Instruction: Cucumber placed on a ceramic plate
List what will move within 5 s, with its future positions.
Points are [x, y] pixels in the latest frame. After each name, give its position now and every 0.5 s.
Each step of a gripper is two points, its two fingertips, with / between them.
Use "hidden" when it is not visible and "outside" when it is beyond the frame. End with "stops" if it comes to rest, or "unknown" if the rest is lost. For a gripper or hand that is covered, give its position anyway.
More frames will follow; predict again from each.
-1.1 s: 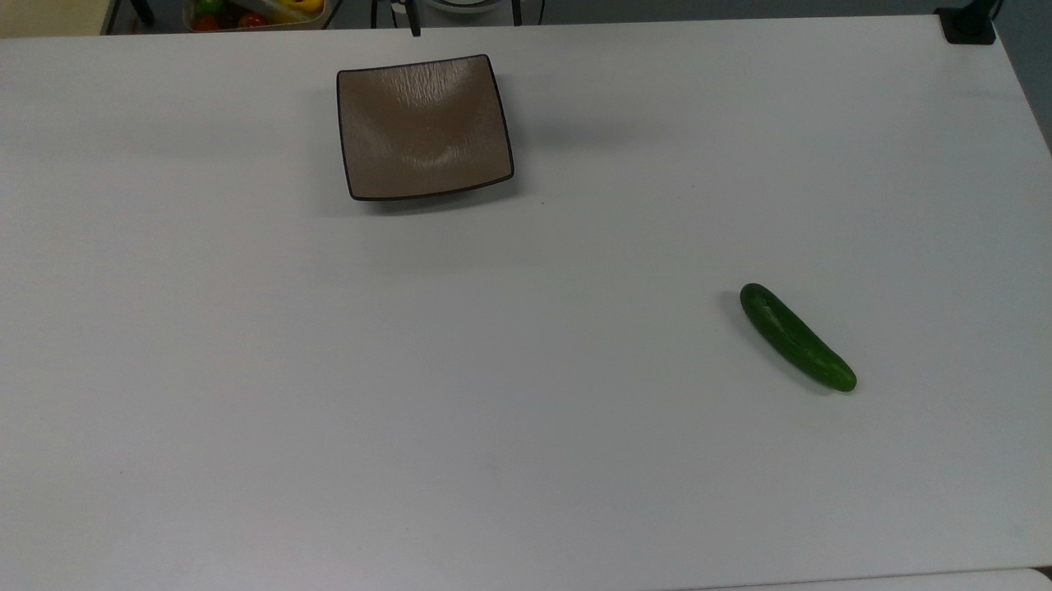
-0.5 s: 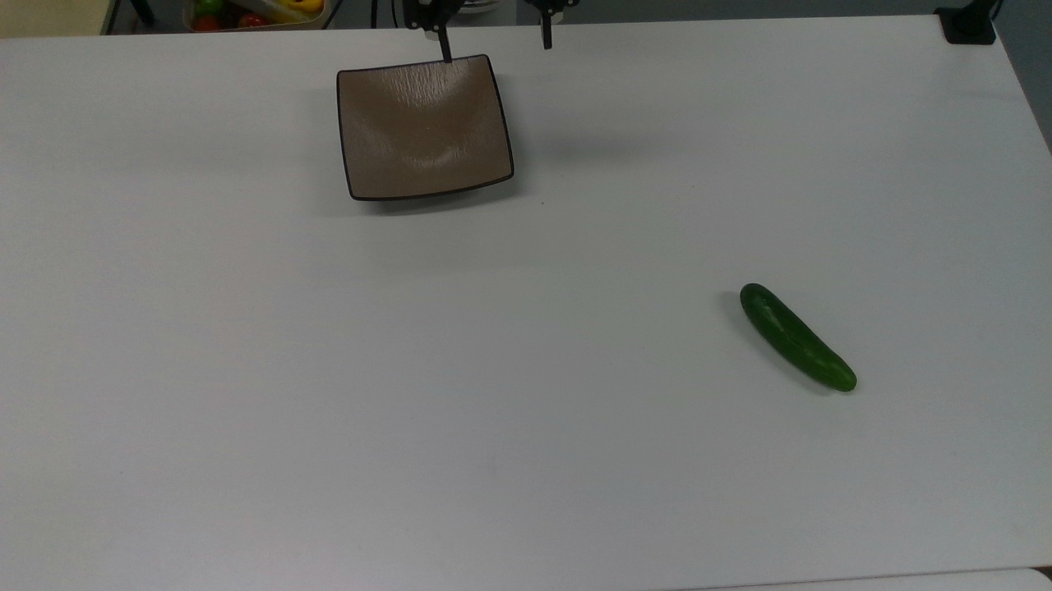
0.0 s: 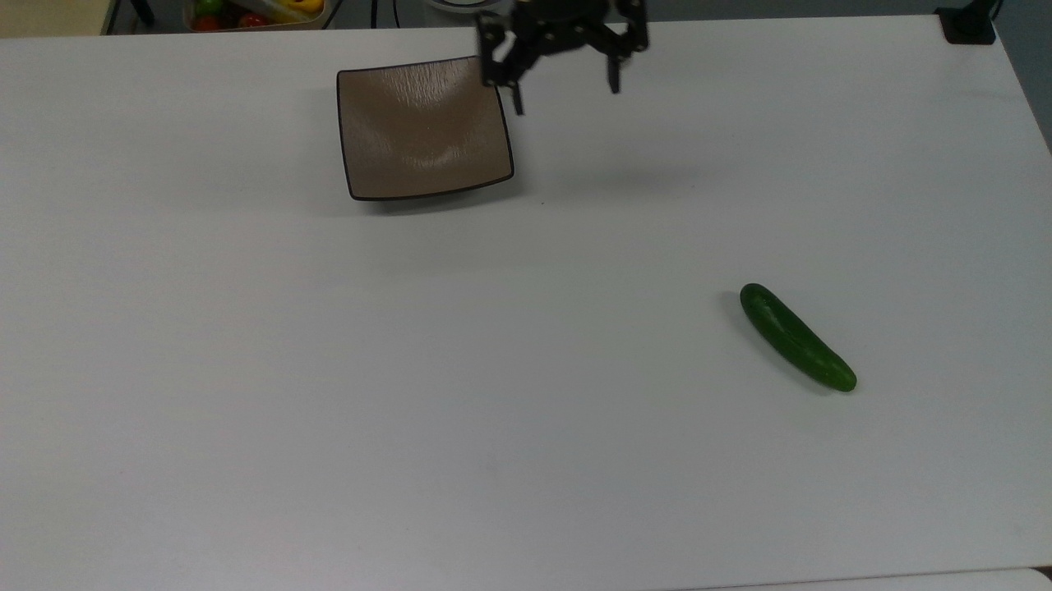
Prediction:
green cucumber: [796, 338] [796, 338] [796, 338] [796, 338] [796, 338] [796, 338] [799, 340] [809, 339] [820, 332] [775, 259] [687, 161]
gripper: [526, 107]/[614, 89] [655, 192]/[739, 163] [722, 265]/[801, 235] [745, 309]/[816, 279] [744, 337]/[809, 307] [749, 338]/[809, 308] [762, 336]/[803, 316] [768, 336]/[795, 322] [781, 326]/[809, 312] [739, 252]/[772, 240] [652, 143]/[690, 135]

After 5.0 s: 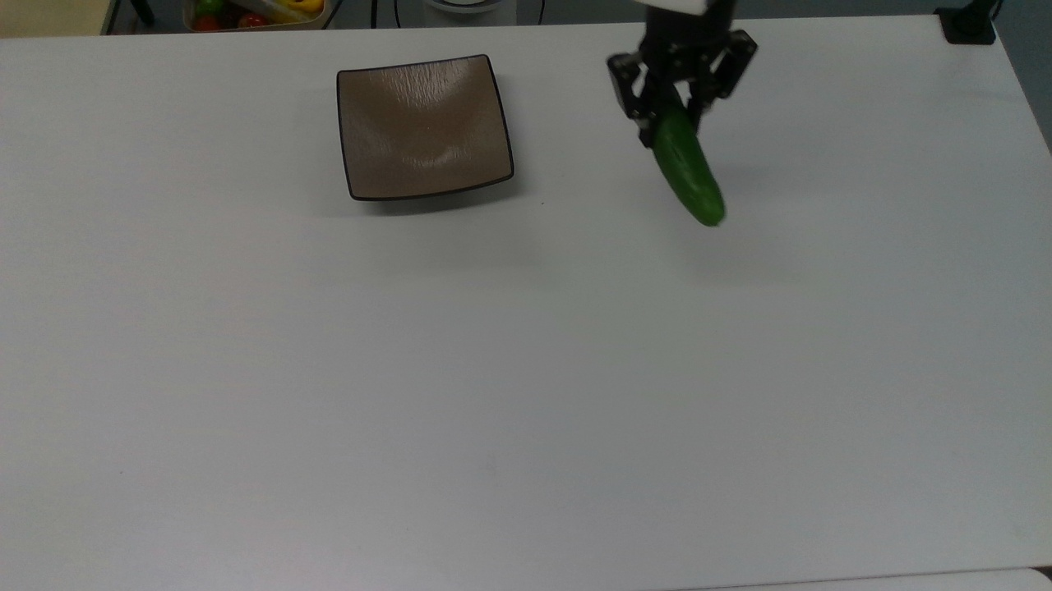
green cucumber: [682, 156] [577, 103] [506, 99] [469, 111] [461, 118] [433, 124] [436, 125] [438, 126] [432, 126] [440, 126] [444, 126]
gripper: [647, 139]/[686, 132] [546, 73]/[584, 70] [479, 64]/[516, 64] [446, 83]/[481, 84] [439, 87]/[473, 88] [422, 83]/[485, 85] [410, 68]/[482, 72] [393, 13]/[477, 21] outside outside [356, 29]/[449, 38]

